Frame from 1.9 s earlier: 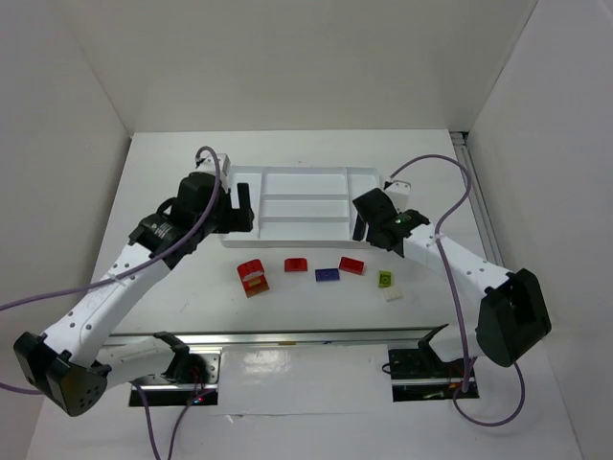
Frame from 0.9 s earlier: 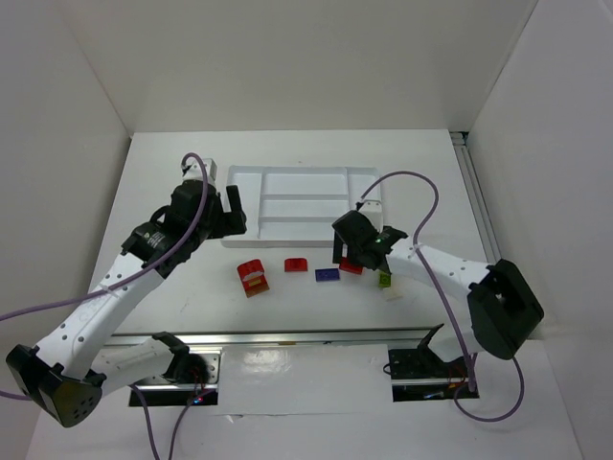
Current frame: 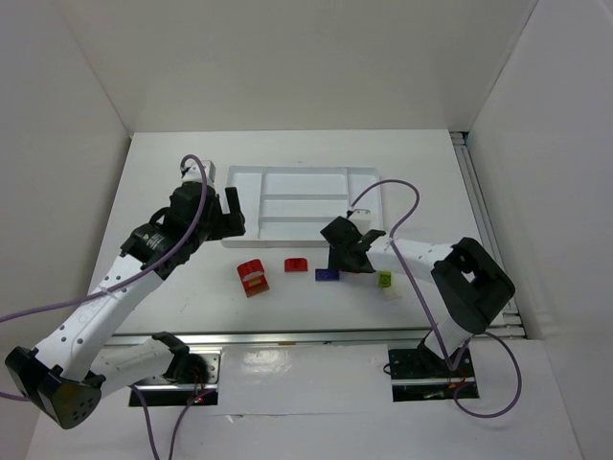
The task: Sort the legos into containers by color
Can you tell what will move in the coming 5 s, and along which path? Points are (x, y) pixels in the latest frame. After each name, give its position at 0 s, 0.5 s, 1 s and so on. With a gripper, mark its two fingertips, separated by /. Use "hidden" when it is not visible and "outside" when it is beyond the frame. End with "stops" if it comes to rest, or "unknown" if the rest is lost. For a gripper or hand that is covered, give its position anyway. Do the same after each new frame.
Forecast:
dark blue brick: (328, 275) (328, 275) (328, 275) (328, 275) (328, 275) (328, 275) hidden hidden hidden (315, 207) (315, 207)
robot's left gripper: (208, 221)/(242, 218) (207, 226)/(241, 222) (205, 242)/(238, 238) (206, 246)/(240, 245) (196, 239)/(230, 235) (200, 238)/(234, 234) (200, 240)/(234, 236) (202, 242)/(235, 238) (211, 246)/(242, 246) stops
robot's right gripper: (338, 264)/(361, 266) (335, 209)/(359, 213) (315, 176)/(336, 177) (310, 172)/(336, 172) (314, 265)/(345, 259) (313, 288)/(343, 281) (314, 276)/(340, 272) (317, 259)/(340, 257) (308, 191)/(330, 191) (305, 197)/(333, 195) (363, 242)/(393, 249)

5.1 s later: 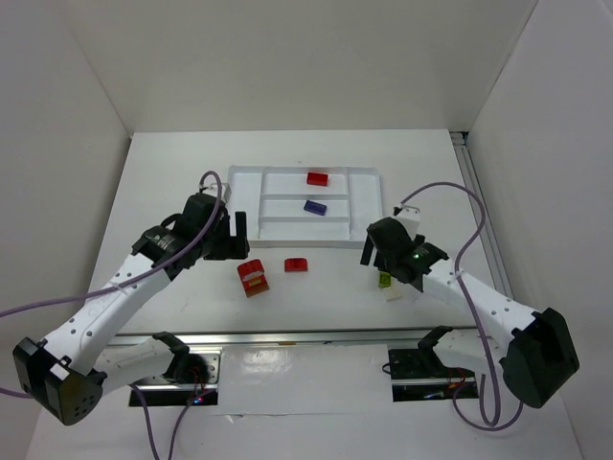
lime green brick: (385, 279) (385, 279) (385, 279) hidden (367, 208) stops
robot's right gripper: (370, 255)/(400, 262) (370, 264)/(398, 272) (366, 273)/(389, 278) (365, 275)/(376, 277) (366, 203)/(377, 206) (362, 199)/(388, 205) (386, 273)/(411, 287) (384, 284)/(405, 303) (382, 286)/(396, 296) (353, 260)/(364, 264) (305, 219)/(316, 221)

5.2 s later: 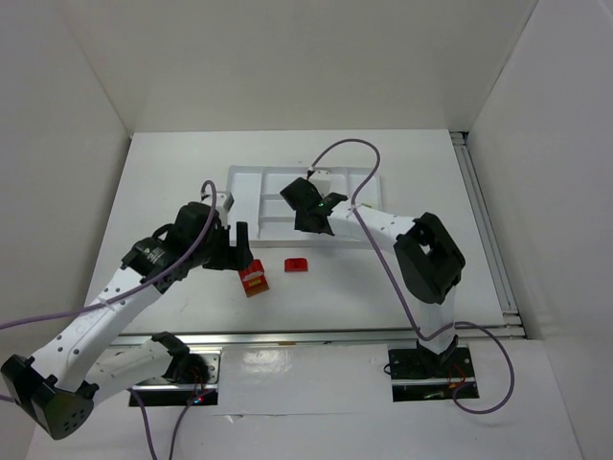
red rounded piece with flower print: (251, 271) (251, 271) (250, 271) (249, 271) (247, 272) (247, 273) (248, 274) (250, 275) (261, 252) (276, 224) (279, 228)
brown flat plate: (257, 289) (257, 289) (256, 289) (256, 288) (256, 288) (257, 288) (258, 288) (260, 287) (277, 262) (299, 234) (301, 240)
brown flat plate: (256, 287) (256, 287) (255, 287) (254, 286) (255, 287) (255, 287) (253, 288) (251, 289) (269, 266) (292, 239) (294, 244)
red curved brick: (255, 284) (255, 284) (254, 283) (253, 282) (254, 283) (254, 284) (255, 284) (256, 283) (271, 259) (291, 231) (293, 236)
lime green brick: (254, 282) (254, 282) (253, 281) (252, 280) (253, 281) (253, 282) (254, 281) (257, 280) (271, 256) (290, 230) (292, 234)
robot's left gripper: (221, 254)/(251, 257) (227, 261)/(257, 268) (226, 260)/(257, 268) (229, 259)/(259, 266) (243, 260)/(261, 265) (236, 264)/(260, 269) (238, 266)/(262, 272) (245, 268)/(257, 270) (253, 255)/(265, 258) (269, 221)/(281, 224) (272, 222)/(283, 224)
robot's right gripper: (305, 223)/(316, 224) (307, 219)/(330, 223) (341, 191)/(364, 199) (343, 199)/(367, 207) (344, 201)/(367, 209) (343, 201)/(367, 209) (343, 201)/(367, 209) (343, 201)/(367, 209) (323, 228)/(346, 230) (309, 243)/(327, 242) (297, 244)/(311, 244)

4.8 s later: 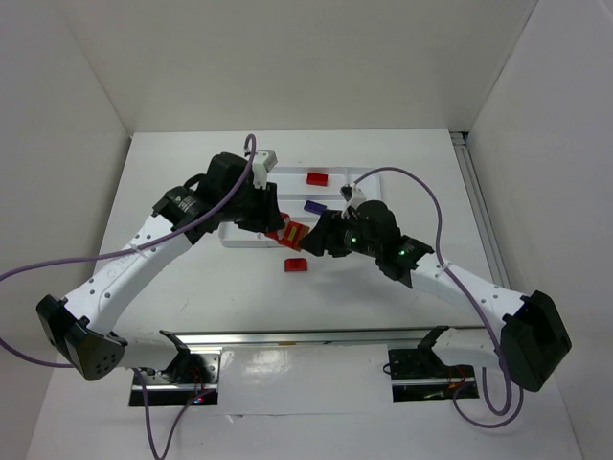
red rounded piece with flower print: (280, 227) (279, 230) (274, 248) (259, 248) (238, 234) (227, 233) (216, 232) (210, 229) (223, 216) stops
brown flat plate: (302, 238) (301, 242) (303, 255) (302, 247) (295, 219) (280, 213) (265, 207) (253, 201) stops
brown flat plate: (295, 242) (294, 246) (290, 263) (274, 260) (251, 243) (241, 240) (231, 238) (226, 235) (240, 226) stops
red curved brick: (294, 235) (293, 238) (287, 256) (271, 254) (248, 237) (237, 235) (227, 232) (221, 229) (236, 220) stops
lime green brick: (293, 233) (292, 237) (287, 254) (271, 252) (248, 234) (237, 232) (227, 230) (221, 227) (235, 218) stops
robot's left gripper: (271, 222)/(283, 224) (272, 223)/(283, 225) (269, 239)/(280, 241) (267, 250)/(277, 252) (219, 228)/(232, 227) (196, 227)/(208, 224) (194, 228)/(207, 224) (201, 225)/(214, 222) (216, 213)/(228, 212) stops
robot's right gripper: (298, 243)/(315, 243) (297, 241)/(307, 242) (302, 249)/(305, 249) (311, 265)/(314, 266) (292, 215)/(295, 215) (249, 195)/(252, 195) (234, 189)/(247, 189) (254, 201)/(273, 200) (249, 229)/(263, 225) (247, 235)/(257, 232) (243, 228)/(249, 227)

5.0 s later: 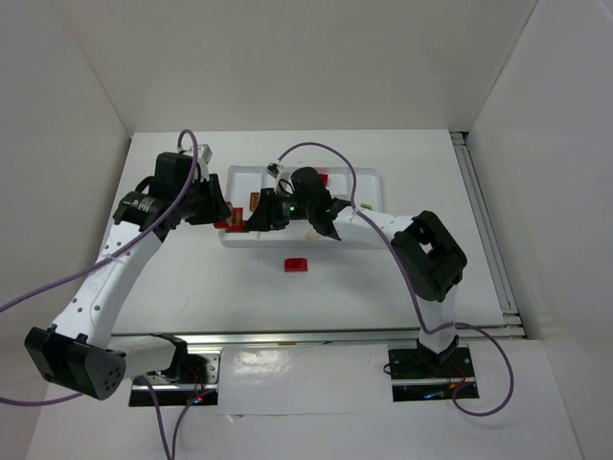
red rounded piece with flower print: (224, 215) (224, 215) (214, 204) (211, 204) (229, 207) (269, 209) (283, 202) (283, 203) (282, 204) (277, 200) (255, 186)
brown flat plate: (241, 225) (241, 225) (245, 206) (241, 212) (235, 221) stops
red curved brick: (238, 219) (237, 219) (226, 207) (223, 207) (244, 211) (290, 215) (308, 210) (309, 213) (308, 215) (307, 210) (310, 186)
lime green brick: (237, 218) (237, 218) (225, 206) (222, 206) (242, 210) (286, 213) (300, 208) (302, 210) (300, 212) (294, 208) (273, 190)
robot's left gripper: (217, 213)/(228, 212) (216, 213)/(227, 212) (206, 202)/(218, 200) (202, 203)/(214, 201) (218, 202)/(230, 201) (265, 203)/(272, 204) (277, 198)/(279, 200) (277, 199)/(279, 201) (278, 200)/(279, 202) (274, 197)/(276, 198) (251, 184)/(256, 183)
robot's right gripper: (243, 228)/(249, 227) (244, 227)/(244, 227) (242, 210)/(242, 210) (233, 206)/(242, 206) (273, 211)/(286, 209) (305, 215)/(318, 209) (306, 220)/(314, 208) (311, 212)/(311, 204) (308, 215)/(307, 211) (308, 212)/(309, 209) (313, 188)/(318, 187)

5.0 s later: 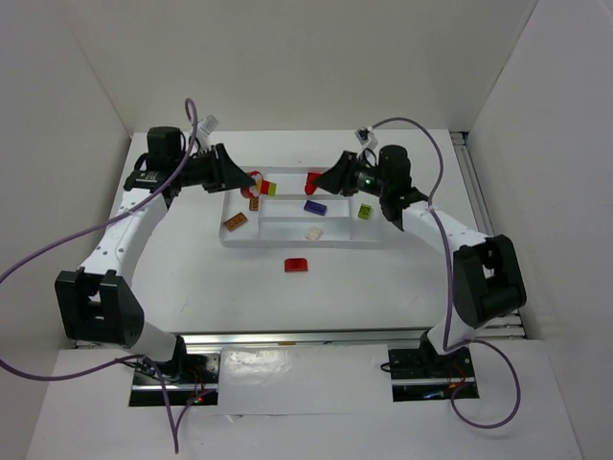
red rounded piece with flower print: (254, 185) (227, 192) (229, 201) (250, 204) (260, 205) (266, 204) (267, 203) (263, 198) (257, 194) (260, 200) (262, 202)
red curved brick: (310, 184) (298, 175) (299, 180) stops
lime green brick: (272, 189) (243, 195) (244, 205) (268, 208) (279, 211) (284, 211) (287, 214) (289, 218) hidden hidden (364, 193)
robot's left gripper: (247, 183)/(253, 182) (219, 194)/(229, 191) (219, 201)/(229, 198) (245, 203)/(252, 200) (258, 202)/(262, 201) (263, 202)/(267, 201) (263, 201)/(267, 200) (257, 196)/(261, 195) (250, 192)/(256, 191) (252, 197)/(259, 196) (257, 201)/(264, 200)
robot's right gripper: (312, 181)/(318, 182) (295, 174)/(304, 176) (288, 173)/(308, 175) (300, 184)/(315, 181) (288, 216)/(293, 206) (281, 218)/(282, 212) (280, 214)/(280, 211) (287, 220)/(287, 218) (326, 196)/(336, 198) (354, 180)/(368, 184) (339, 173)/(362, 177)

